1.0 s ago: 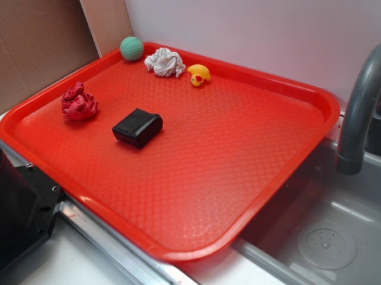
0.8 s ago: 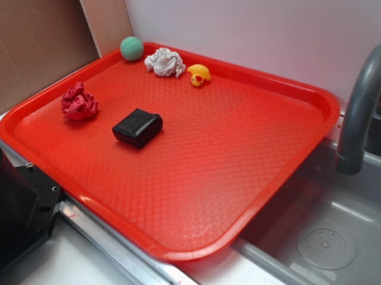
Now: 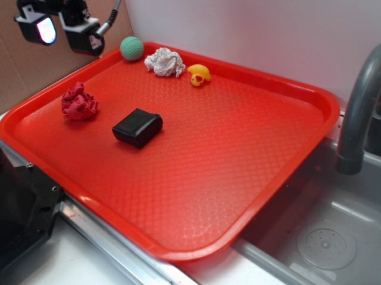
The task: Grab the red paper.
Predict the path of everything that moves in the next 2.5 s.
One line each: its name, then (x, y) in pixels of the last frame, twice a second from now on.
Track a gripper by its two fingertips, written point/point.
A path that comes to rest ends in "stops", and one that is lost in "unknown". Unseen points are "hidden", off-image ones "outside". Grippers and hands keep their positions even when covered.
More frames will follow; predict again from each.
crumpled red paper: (79, 103) (79, 103) (79, 103) (69, 104) (46, 94) (56, 50)
robot's right gripper: (53, 46)/(92, 53) (68, 91)/(106, 98) (75, 108)/(110, 115) (55, 114)/(83, 122) (29, 122)/(52, 130) (55, 71)/(77, 79)

